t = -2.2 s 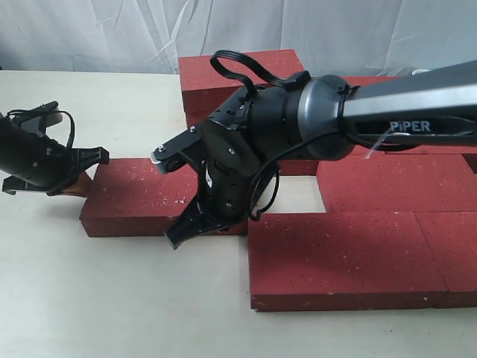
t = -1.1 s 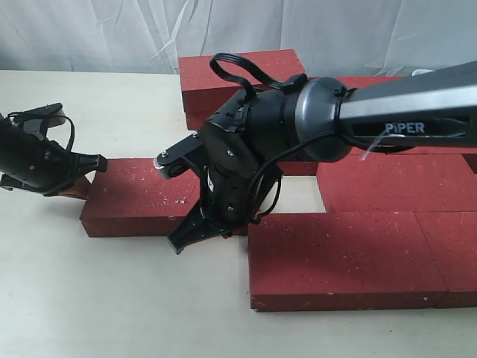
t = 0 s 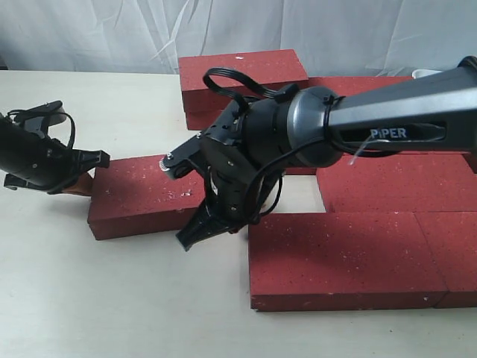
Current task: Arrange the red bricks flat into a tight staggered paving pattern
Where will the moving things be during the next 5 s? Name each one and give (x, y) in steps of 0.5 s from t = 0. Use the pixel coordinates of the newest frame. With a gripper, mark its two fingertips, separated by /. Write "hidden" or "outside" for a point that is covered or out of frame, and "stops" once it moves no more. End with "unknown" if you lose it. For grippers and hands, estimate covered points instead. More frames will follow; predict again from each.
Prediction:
red brick with white specks: (171, 192) (171, 192) (171, 192) (167, 192) (161, 193) (157, 194) (162, 195) stops
robot's right gripper: (229, 228)/(229, 228) (210, 240)/(210, 240) (274, 154)/(274, 154) (245, 191)/(245, 191) (237, 197)/(237, 197) (231, 204)/(231, 204) (239, 206)/(239, 206) (250, 200)/(250, 200) (248, 182)/(248, 182) (242, 197)/(242, 197) (246, 202)/(246, 202)

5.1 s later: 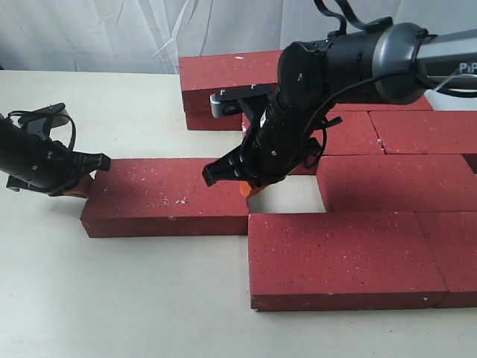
red brick with white specks: (165, 195) (165, 196) (165, 196) (165, 196) (167, 195) (174, 195) (179, 195) (180, 195) (197, 195) (212, 194) (219, 193)
robot's left gripper: (101, 196)/(101, 196) (101, 195)/(101, 195) (87, 195)/(88, 195) (83, 194)/(83, 194) (92, 194)/(93, 194) (105, 191)/(105, 190) (107, 189)/(108, 189) (88, 194)/(88, 194) (125, 200)/(125, 200) (139, 193)/(139, 193) (143, 192)/(143, 192)
robot's right gripper: (244, 195)/(244, 195) (235, 201)/(235, 201) (222, 236)/(222, 236) (225, 236)/(225, 236) (225, 232)/(225, 232) (249, 174)/(249, 174) stops

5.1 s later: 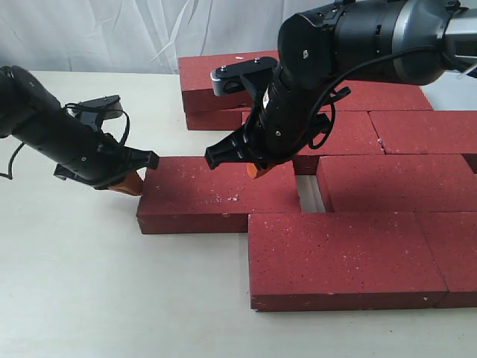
red brick with white specks: (220, 193) (220, 193) (225, 193) (236, 192) (248, 191) stops
robot's left gripper: (143, 192)/(143, 192) (124, 192)/(124, 192) (131, 195)/(131, 195) (161, 198)/(161, 198) (170, 194)/(171, 194) (173, 193)/(173, 193) (158, 193)/(158, 193) (170, 197)/(170, 197) (164, 198)/(164, 198) (139, 167)/(139, 167) (131, 130)/(132, 130)

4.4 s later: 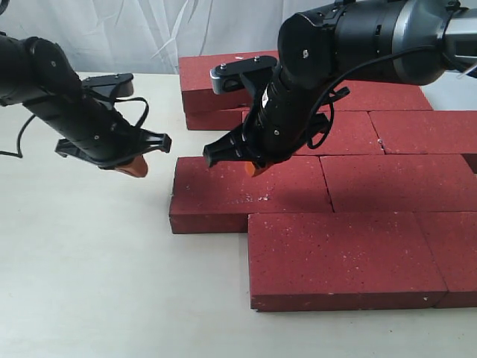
robot's left gripper: (147, 175)/(147, 175) (133, 138)/(133, 137) (123, 112)/(123, 112) (120, 112)/(121, 112) (121, 103)/(121, 103) (128, 90)/(128, 90) (144, 87)/(145, 87) (156, 84)/(156, 84) (144, 67)/(144, 67) (149, 78)/(150, 78) (175, 84)/(176, 84)
robot's right gripper: (250, 173)/(250, 173) (245, 173)/(245, 173) (260, 165)/(260, 165) (291, 131)/(291, 131) (290, 117)/(290, 117) (293, 102)/(293, 102) (335, 81)/(335, 81) (334, 50)/(334, 50) (321, 57)/(321, 57) (322, 65)/(322, 65) (312, 76)/(312, 76)

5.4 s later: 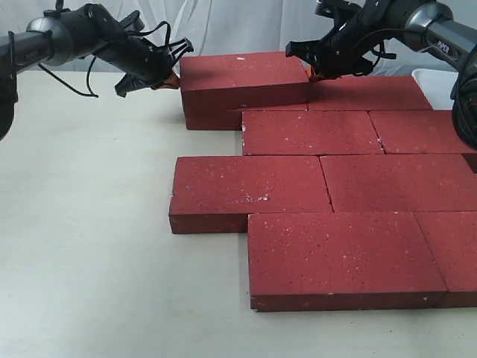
red brick with chipped edge: (244, 81) (238, 72) (232, 58) (204, 74) (170, 103) (149, 119) (127, 135) stops
robot's left gripper: (182, 86)/(183, 86) (178, 84)/(179, 84) (160, 66)/(160, 66) (144, 91)/(144, 91) (92, 103)/(92, 103) (61, 104)/(62, 104) (52, 130)/(52, 130) (33, 145)/(34, 145) (0, 109)/(1, 109) (49, 121)/(50, 121) (93, 147)/(94, 147)
robot's right gripper: (303, 82)/(303, 82) (304, 72)/(304, 72) (299, 43)/(299, 43) (301, 69)/(301, 69) (241, 92)/(241, 92) (204, 114)/(204, 114) (202, 127)/(202, 127) (237, 117)/(237, 117) (255, 116)/(255, 116) (244, 146)/(244, 146) (257, 162)/(257, 162)

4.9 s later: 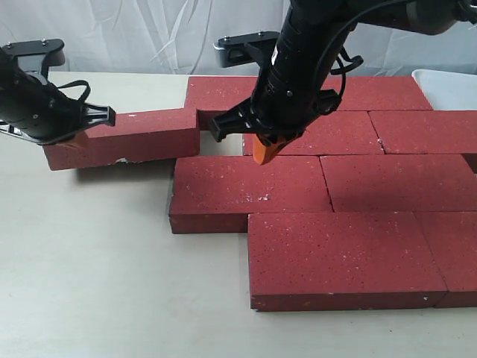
red brick with chipped edge: (123, 138) (133, 133) (133, 132) (132, 131) (132, 130) (132, 130) (132, 130) (132, 130) (130, 129) (127, 129) (128, 133)
robot's left gripper: (86, 143)/(87, 143) (111, 163)/(111, 163) (111, 161)/(111, 161) (108, 142)/(109, 142) (114, 132)/(115, 132) (119, 153)/(119, 153) (115, 157)/(115, 157) (32, 100)/(32, 100) (33, 148)/(34, 148) stops
robot's right gripper: (257, 161)/(257, 161) (260, 177)/(260, 177) (259, 176)/(259, 176) (259, 176)/(259, 176) (254, 177)/(254, 177) (253, 176)/(253, 176) (237, 145)/(237, 145) (212, 121)/(212, 121) (216, 135)/(216, 135) (199, 138)/(199, 138) (188, 140)/(188, 140)

